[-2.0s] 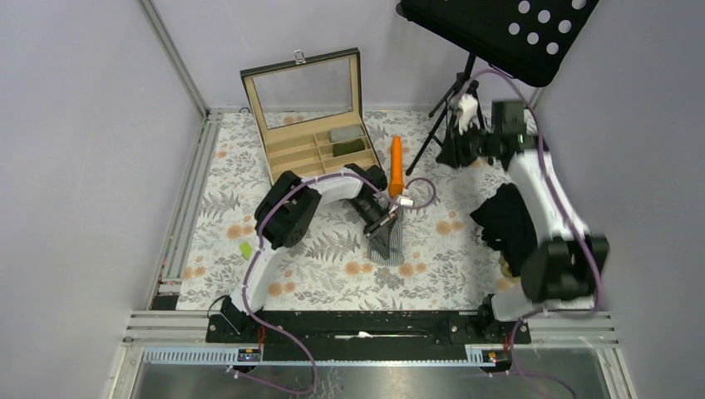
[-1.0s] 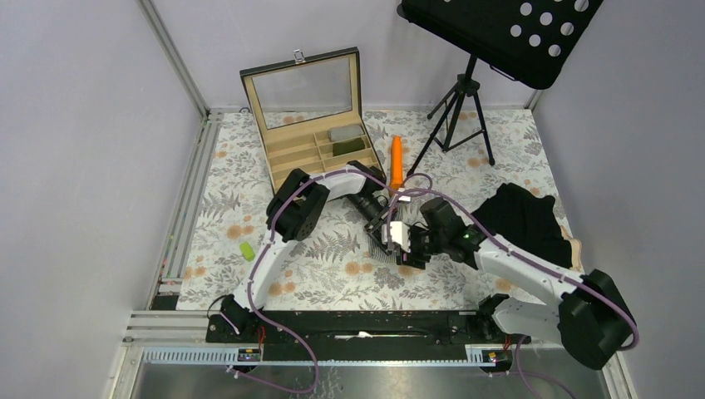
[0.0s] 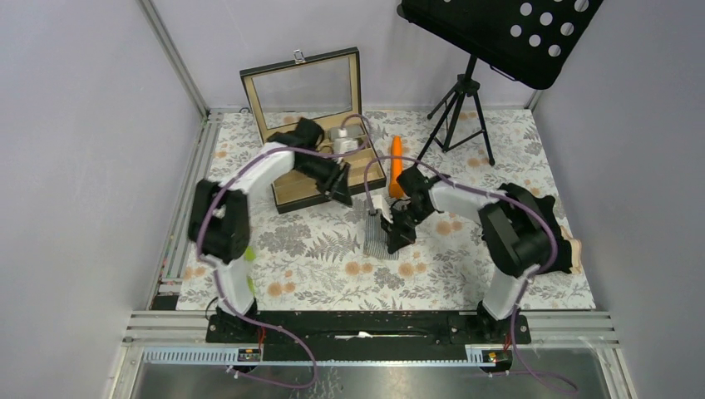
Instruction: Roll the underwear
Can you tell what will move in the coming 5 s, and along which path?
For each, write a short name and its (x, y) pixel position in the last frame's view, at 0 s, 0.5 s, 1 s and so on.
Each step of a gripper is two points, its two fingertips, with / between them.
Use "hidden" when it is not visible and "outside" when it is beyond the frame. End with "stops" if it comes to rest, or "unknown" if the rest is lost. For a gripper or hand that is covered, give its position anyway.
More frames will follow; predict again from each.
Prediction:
robot's left gripper: (349, 202)/(353, 206) (358, 234)/(359, 252) (381, 239)/(376, 255) (379, 247)/(378, 250) (380, 248)/(380, 251) (379, 250)/(379, 250) (379, 250)/(379, 250) (379, 250)/(379, 250) (373, 247)/(376, 247) (328, 170)/(338, 178) (347, 188)/(354, 208)
robot's right gripper: (390, 250)/(390, 250) (389, 249)/(389, 249) (388, 250)/(388, 250) (389, 242)/(391, 241) (406, 178)/(411, 166) (425, 233)/(430, 221) (395, 264)/(393, 243) (387, 261)/(382, 240) (382, 249)/(381, 249) (380, 253)/(380, 252) (380, 247)/(380, 246)

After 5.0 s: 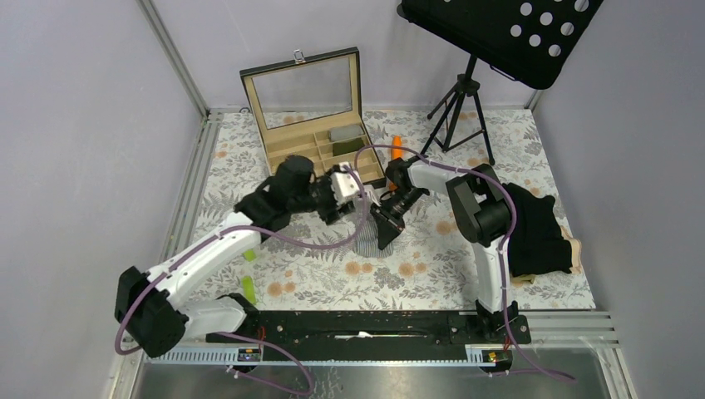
grey striped underwear: (372, 230) (374, 232) (377, 235) (377, 239) (379, 241) (381, 241) (381, 241) (380, 239) (376, 235) stops
robot's left gripper: (348, 190)/(355, 209) (371, 240)/(372, 255) (374, 245)/(375, 252) (379, 248)/(380, 253) (379, 247)/(379, 250) (380, 246)/(382, 247) (381, 247)/(382, 247) (378, 244)/(380, 244) (338, 179)/(345, 185) (352, 199)/(356, 223) (374, 229)/(372, 250)
robot's right gripper: (380, 247)/(380, 246) (381, 248)/(382, 248) (382, 249)/(382, 248) (388, 221)/(389, 214) (405, 154)/(413, 137) (418, 243)/(420, 232) (396, 259)/(393, 241) (386, 249)/(385, 245) (381, 241)/(380, 238) stops

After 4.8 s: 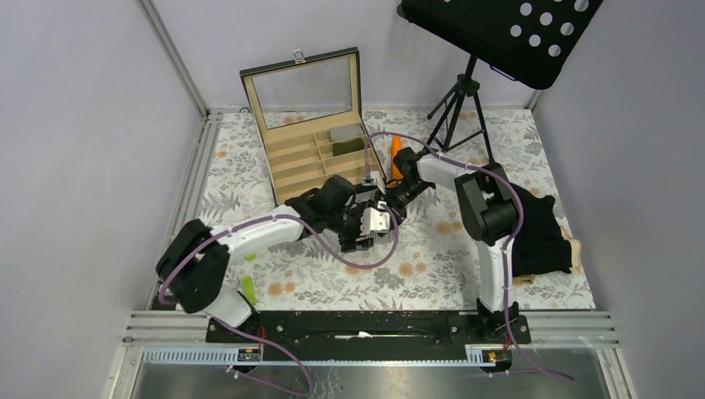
robot's left gripper: (369, 226)/(368, 248) (376, 227)/(375, 246) (377, 231)/(376, 239) (376, 236)/(375, 241) (375, 243)/(374, 248) (380, 240)/(380, 242) (382, 246)/(384, 245) stops
robot's right gripper: (380, 235)/(380, 234) (380, 235)/(380, 234) (381, 235)/(381, 234) (382, 218)/(383, 211) (383, 147)/(387, 135) (406, 158)/(414, 139) (413, 283)/(414, 266) (419, 312)/(419, 298) (403, 260)/(408, 233) (390, 207)/(398, 179) (392, 244)/(390, 216)

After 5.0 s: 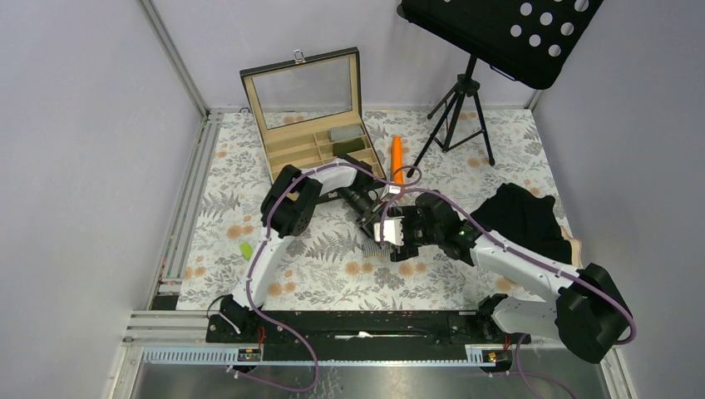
grey striped underwear: (382, 242) (382, 242) (379, 241) (373, 239) (373, 239) (374, 239) (376, 235) (368, 217) (334, 165) (336, 147) (352, 161)
robot's left gripper: (382, 247)/(384, 246) (382, 247)/(384, 246) (365, 217)/(369, 221) (334, 205)/(341, 222) (367, 232)/(367, 252) (378, 225)/(376, 244) (378, 235)/(378, 238) (358, 215)/(358, 219) (326, 149)/(327, 154) (328, 133)/(331, 137) (349, 157)/(351, 162)
robot's right gripper: (391, 245)/(389, 218) (392, 257)/(387, 233) (388, 248)/(386, 241) (387, 244)/(386, 238) (386, 243)/(386, 239) (387, 243)/(387, 238) (388, 242)/(389, 238) (406, 206)/(410, 185) (417, 217)/(423, 195) (422, 227)/(429, 204) (426, 234)/(433, 213)

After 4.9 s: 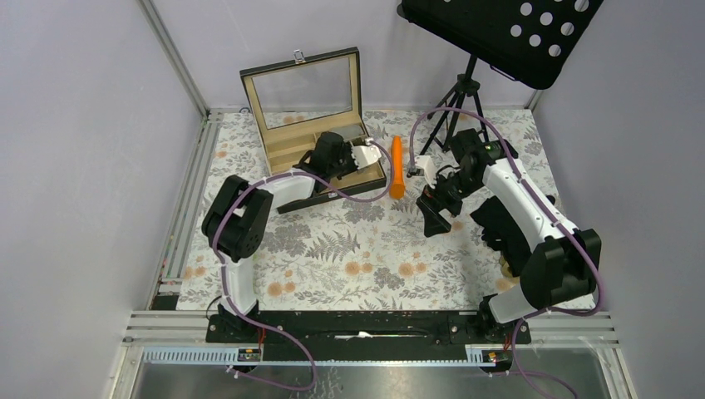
robot's left gripper: (349, 156)/(351, 160) (346, 148)/(348, 152) (348, 154)/(350, 159) (355, 164)/(356, 169) (352, 164)/(354, 167) (350, 164)/(352, 168) (338, 160)/(343, 170) (336, 152)/(350, 167) (351, 174)/(364, 190) stops
robot's right gripper: (426, 234)/(433, 213) (426, 235)/(433, 213) (427, 237)/(434, 216) (427, 239)/(435, 217) (428, 240)/(436, 218) (428, 240)/(436, 218) (432, 233)/(443, 212) (458, 218)/(483, 202) (483, 229)/(497, 222) (493, 221)/(499, 217) (500, 204)/(500, 204)

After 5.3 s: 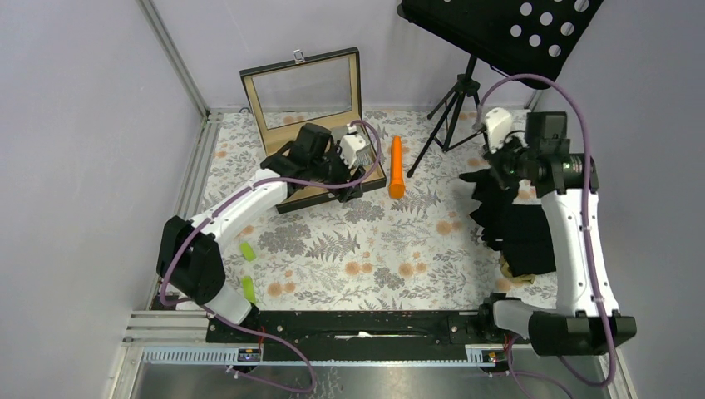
black underwear: (493, 201) (435, 226) (415, 259) (414, 259) (414, 259) (414, 259) (416, 257) (408, 234) (387, 228) (378, 245) (379, 259)
robot's left gripper: (350, 177)/(361, 193) (339, 173)/(352, 188) (337, 182)/(349, 197) (334, 217)/(338, 234) (344, 247)/(337, 266) (356, 255)/(345, 271) (357, 267)/(354, 270) (349, 221)/(349, 221) (338, 202)/(338, 203) (321, 240)/(321, 240) (335, 211)/(341, 214)
robot's right gripper: (491, 172)/(491, 172) (424, 190)/(424, 190) (454, 224)/(464, 218) (461, 287)/(459, 278) (457, 290)/(452, 278) (455, 292)/(448, 279) (449, 284)/(448, 281) (440, 246)/(440, 246) (427, 214)/(427, 214) (423, 254)/(423, 254) (423, 232)/(428, 230)

